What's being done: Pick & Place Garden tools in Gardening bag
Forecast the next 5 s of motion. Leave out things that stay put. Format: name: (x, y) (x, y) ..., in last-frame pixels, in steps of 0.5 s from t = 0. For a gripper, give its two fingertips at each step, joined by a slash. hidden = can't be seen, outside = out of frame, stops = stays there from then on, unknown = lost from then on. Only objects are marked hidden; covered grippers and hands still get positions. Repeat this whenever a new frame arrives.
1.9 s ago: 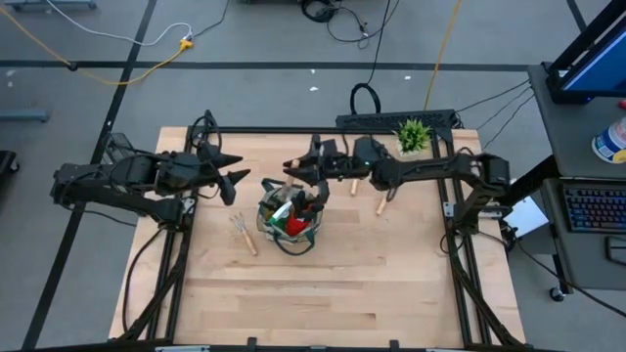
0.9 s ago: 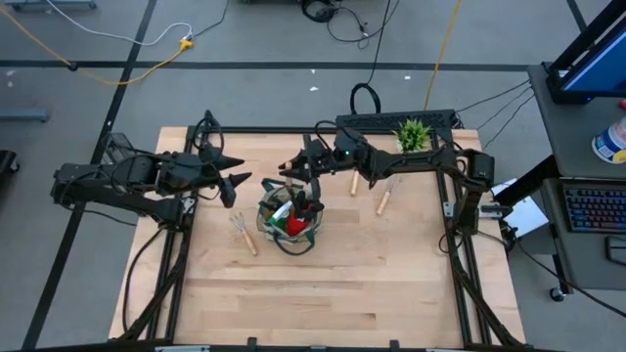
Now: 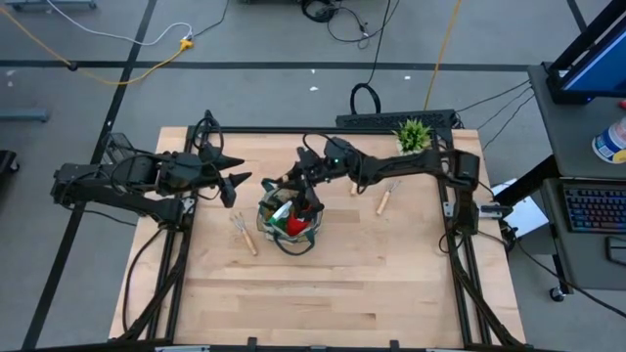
robot's left gripper: (245, 161)/(251, 173) (245, 161)/(251, 173) (245, 161)/(251, 173) (247, 169)/(253, 180) (247, 170)/(253, 181) (229, 203)/(234, 216) (239, 213)/(239, 227) (254, 234)/(252, 247) (254, 238)/(249, 250) (254, 242)/(248, 254) (255, 252)/(254, 256)
robot's right gripper: (277, 185)/(276, 182) (278, 189)/(277, 184) (279, 178)/(278, 170) (313, 151)/(314, 147) (331, 149)/(331, 149) (334, 147)/(334, 147) (340, 140)/(340, 140) (361, 136)/(361, 136) (370, 142)/(370, 142) stops

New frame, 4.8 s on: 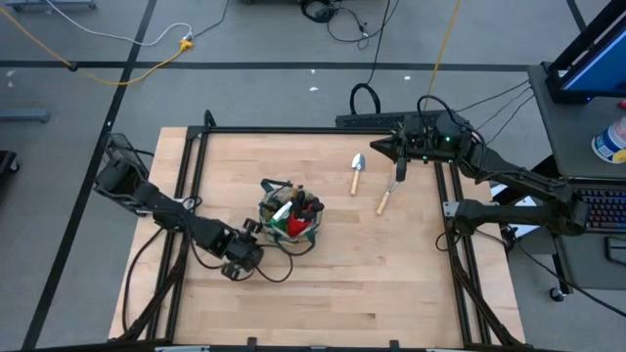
wooden-handled hand rake: (245, 235) hidden hidden hidden (299, 201) (317, 170) (322, 163) (321, 163) (322, 166) (323, 168) (316, 174)
robot's left gripper: (257, 248)/(254, 254) (248, 253)/(247, 257) (258, 257)/(258, 261) (286, 237)/(286, 240) (305, 178)/(304, 181) (319, 153)/(320, 156) (321, 139)/(323, 142) (324, 147)/(326, 151) (325, 151)/(327, 154) (325, 152)/(328, 158) (292, 127)/(308, 146)
robot's right gripper: (369, 144)/(369, 144) (369, 144)/(369, 144) (369, 144)/(369, 144) (369, 144)/(369, 144) (362, 167)/(361, 167) (354, 168)/(353, 164) (336, 164)/(337, 150) (311, 164)/(314, 145) (313, 161)/(314, 153) (313, 163)/(313, 159) (313, 164)/(313, 160)

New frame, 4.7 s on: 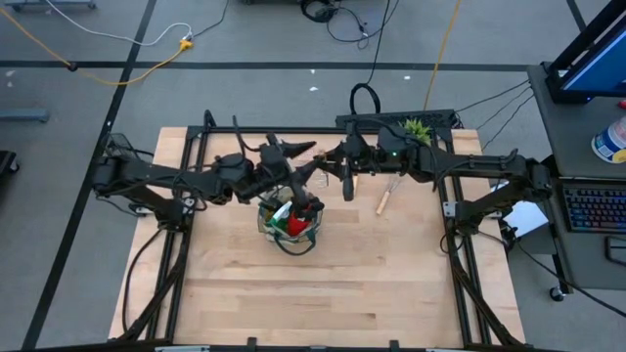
wooden-handled hand rake: (323, 168) (311, 179) (299, 189) (288, 199) (278, 194) (278, 188) (277, 193) (277, 195) (278, 198) (279, 199) (284, 199)
robot's left gripper: (316, 142)/(324, 156) (268, 123)/(288, 141) (245, 154)/(258, 170) (243, 168)/(253, 182) (246, 174)/(255, 189) stops
robot's right gripper: (313, 164)/(313, 160) (313, 164)/(313, 160) (302, 184)/(301, 180) (281, 197)/(279, 193) (268, 182)/(268, 177) (269, 181)/(269, 177) (266, 188)/(267, 184) (270, 189)/(271, 185) (272, 195)/(272, 192) (272, 200)/(273, 194) (272, 198)/(274, 187)

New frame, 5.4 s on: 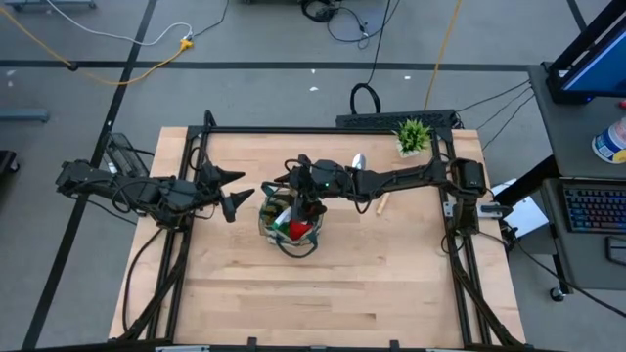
robot's right gripper: (271, 195)/(274, 182) (273, 190)/(274, 186) (275, 178)/(276, 178) (320, 159)/(320, 159) (363, 167)/(363, 167) (396, 185)/(396, 184) (399, 197)/(396, 187) (395, 201)/(389, 189) (392, 203)/(386, 192) (388, 204)/(384, 195) (387, 196)/(386, 193)

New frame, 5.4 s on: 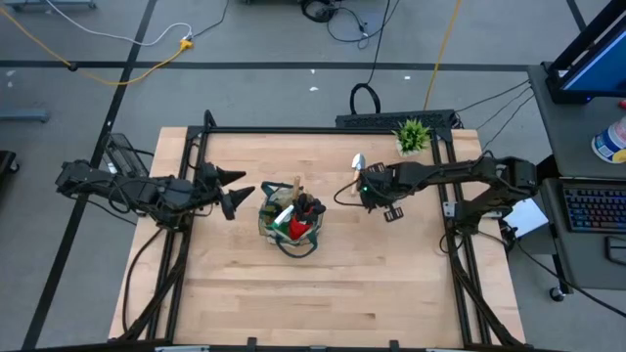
wooden-handled hand fork: hidden (358, 193) (354, 198) (353, 199) (353, 199) (353, 199) (353, 200) (356, 195) (348, 169) (323, 151) (303, 171)
robot's left gripper: (247, 173)/(255, 187) (247, 172)/(255, 186) (249, 176)/(256, 190) (249, 176)/(256, 191) (249, 177)/(256, 191) (249, 177)/(256, 191) (249, 177)/(256, 191) (253, 187)/(257, 202) (259, 173)/(264, 187) (258, 156)/(259, 168) (271, 154)/(275, 165)
robot's right gripper: (378, 197)/(377, 194) (368, 186)/(368, 186) (364, 181)/(364, 181) (365, 194)/(365, 185) (364, 206)/(365, 194) (366, 210)/(368, 198) (368, 210)/(369, 203) (372, 207)/(373, 204) (372, 172)/(373, 168) (343, 141)/(342, 137) (321, 151)/(320, 149)

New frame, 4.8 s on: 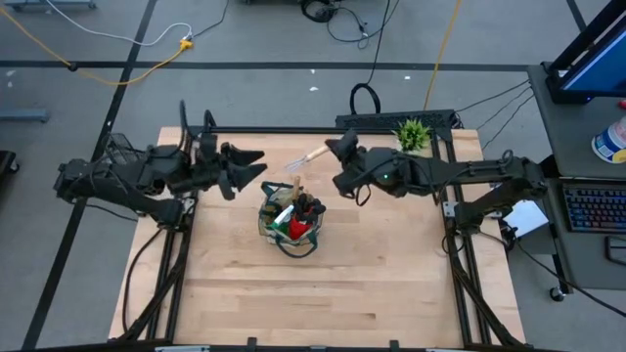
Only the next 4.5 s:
wooden-handled hand fork: (307, 158) (296, 189) (296, 195) (293, 200) (291, 203) (291, 203) (291, 203) (287, 195) (284, 187) (284, 184)
robot's left gripper: (265, 153)/(267, 164) (283, 157)/(289, 166) (302, 180)/(306, 188) (311, 185)/(316, 193) (310, 194)/(314, 203) (311, 197)/(312, 199) (307, 198)/(308, 201) (293, 175)/(295, 178) (296, 174)/(299, 176) (295, 169)/(298, 172)
robot's right gripper: (328, 145)/(327, 142) (316, 166)/(314, 165) (314, 171)/(313, 170) (306, 181)/(304, 180) (305, 182)/(303, 182) (305, 182)/(303, 181) (310, 173)/(306, 167) (333, 137)/(331, 126) (349, 121)/(350, 109) (373, 123)/(378, 112)

